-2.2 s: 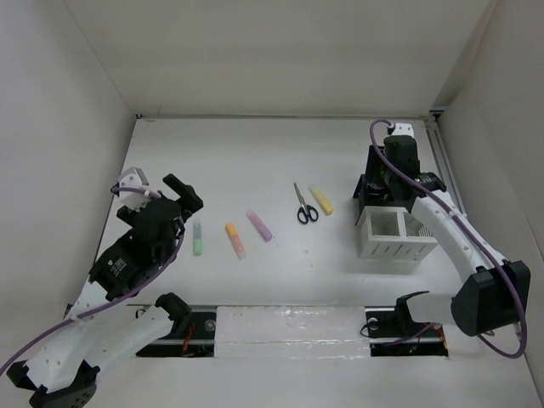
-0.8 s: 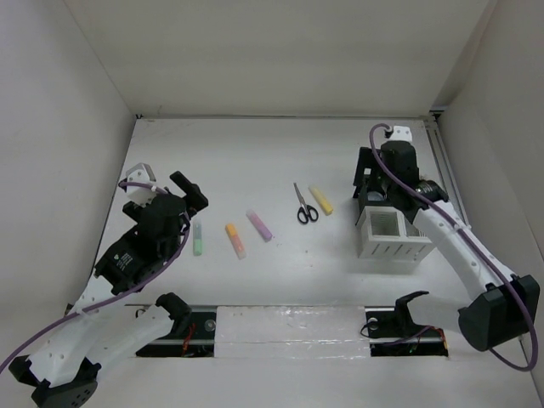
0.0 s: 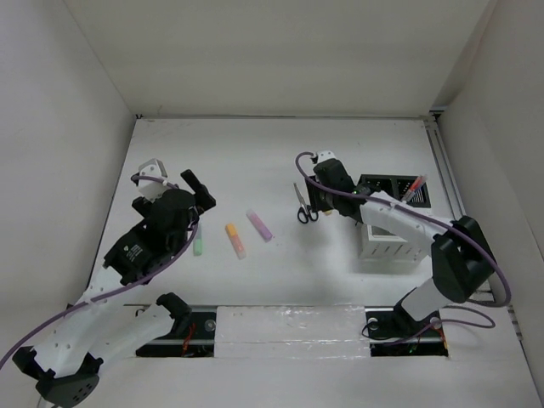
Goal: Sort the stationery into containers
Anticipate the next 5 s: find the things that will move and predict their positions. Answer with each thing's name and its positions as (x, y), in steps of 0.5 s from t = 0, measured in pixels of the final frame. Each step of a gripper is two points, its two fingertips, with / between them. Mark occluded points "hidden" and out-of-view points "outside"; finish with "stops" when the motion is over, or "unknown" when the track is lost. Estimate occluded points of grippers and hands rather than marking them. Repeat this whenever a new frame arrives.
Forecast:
yellow highlighter: (320, 200) (320, 200) (320, 200) (320, 200) (320, 200) (320, 200) (320, 200) (320, 200) (321, 199) (328, 195) (376, 176)
robot's right gripper: (312, 202)/(326, 198) (322, 196)/(342, 192) (318, 198)/(338, 193) (316, 198)/(326, 195) (313, 200)/(329, 195) (318, 203)/(332, 199) (318, 205)/(334, 200) (313, 199)/(328, 193) (318, 199)/(324, 197) (320, 194)/(326, 192) (370, 176)/(377, 176)

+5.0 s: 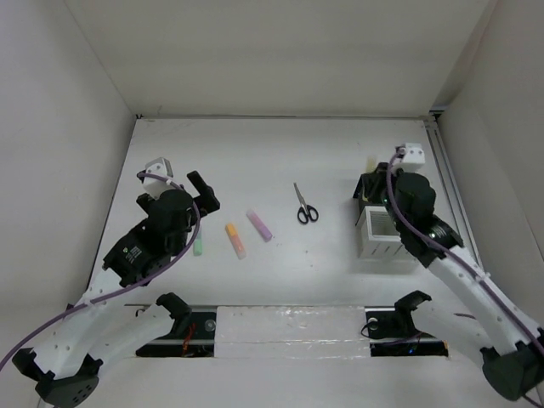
yellow highlighter: (370, 173) (427, 201) hidden hidden hidden hidden hidden hidden hidden hidden hidden
robot's left gripper: (177, 202)/(210, 188) (179, 201)/(212, 189) (178, 201)/(211, 190) (180, 200)/(213, 189) (181, 200)/(214, 189) (181, 200)/(214, 189) (181, 200)/(214, 189) (181, 200)/(214, 189) (178, 203)/(210, 189) (149, 207)/(176, 183) (155, 205)/(183, 183)
robot's right gripper: (365, 173)/(372, 174) (423, 201)/(430, 206) (436, 210)/(441, 216) (430, 212)/(435, 218) (427, 212)/(432, 218) (426, 212)/(432, 218) (423, 209)/(434, 222) (410, 201)/(430, 219) (316, 170)/(344, 168) (249, 214)/(269, 202) (246, 222)/(262, 210)

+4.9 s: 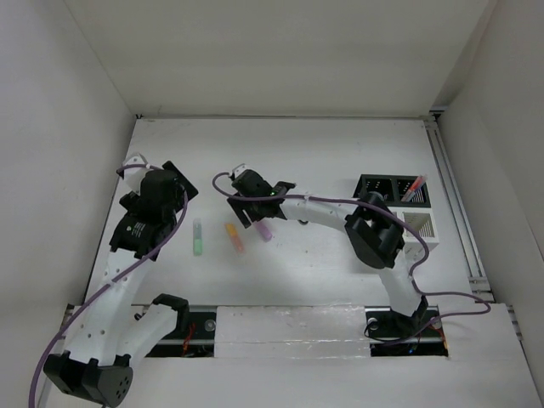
purple highlighter: (259, 225) (260, 226) (264, 229) (333, 186) (405, 204) hidden hidden hidden hidden hidden hidden
robot's left gripper: (156, 205)/(184, 184) (155, 204)/(183, 182) (154, 203)/(183, 182) (155, 202)/(183, 181) (158, 201)/(187, 181) (161, 201)/(191, 182) (163, 200)/(192, 182) (164, 199)/(194, 181) (165, 198)/(195, 181) (165, 198)/(195, 180) (140, 211)/(165, 184)
robot's right gripper: (246, 219)/(264, 206) (247, 221)/(256, 214) (251, 219)/(256, 216) (321, 166)/(327, 164) (419, 185)/(426, 190) (431, 201)/(436, 207) (444, 205)/(449, 212) (443, 207)/(447, 213) (441, 204)/(447, 213) (418, 182)/(441, 206) (286, 167)/(317, 165)

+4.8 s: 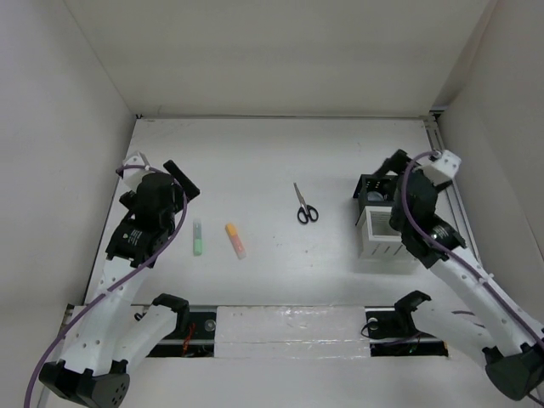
orange highlighter: (235, 241) (235, 241) (235, 241) (237, 240) (296, 203) (371, 172) (434, 187) hidden hidden hidden hidden
robot's left gripper: (158, 201)/(187, 181) (130, 216)/(153, 186) (130, 216)/(152, 186) (131, 214)/(154, 184) (131, 213)/(154, 184) (146, 204)/(173, 180) (163, 198)/(192, 180) stops
robot's right gripper: (386, 159)/(415, 176) (238, 212)/(264, 201) (226, 234)/(245, 222) (228, 238)/(241, 228) (235, 236)/(241, 232) (383, 165)/(390, 166) (436, 186)/(443, 191) (450, 208)/(455, 214) (445, 213)/(449, 219) (443, 211)/(448, 217) (435, 208)/(442, 215)

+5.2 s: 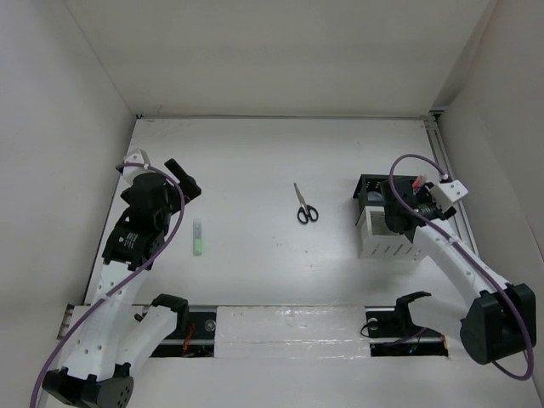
green highlighter: (197, 237) (197, 237) (197, 237) (197, 237) (197, 237) (226, 243) (346, 186) (428, 192) hidden hidden hidden
robot's left gripper: (162, 197)/(191, 179) (154, 201)/(182, 180) (116, 229)/(132, 194) (108, 230)/(122, 194) (110, 226)/(126, 191) (110, 226)/(126, 190) (116, 220)/(135, 187) (126, 214)/(148, 183) (127, 212)/(150, 183) stops
robot's right gripper: (432, 205)/(443, 218) (384, 181)/(412, 199) (224, 194)/(255, 190) (193, 222)/(220, 214) (191, 238)/(207, 229) (217, 241)/(222, 238) (342, 162)/(349, 162) (429, 191)/(436, 195) (445, 207)/(450, 213) (441, 212)/(446, 218) (436, 211)/(441, 216)

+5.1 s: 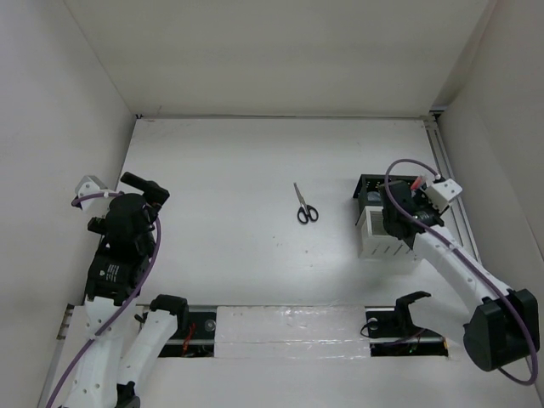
robot's left gripper: (130, 211)/(153, 182) (130, 210)/(153, 181) (130, 210)/(154, 181) (132, 209)/(155, 182) (154, 199)/(181, 177) (203, 198)/(230, 182) (257, 185)/(287, 175) (279, 207)/(307, 201) (273, 217)/(300, 212) (276, 219)/(303, 214) (287, 217)/(293, 216)
robot's right gripper: (433, 210)/(439, 215) (431, 214)/(436, 219) (430, 214)/(436, 220) (419, 206)/(434, 222) (373, 173)/(403, 192) (318, 174)/(352, 171) (352, 169)/(387, 167) (366, 179)/(402, 179) stops

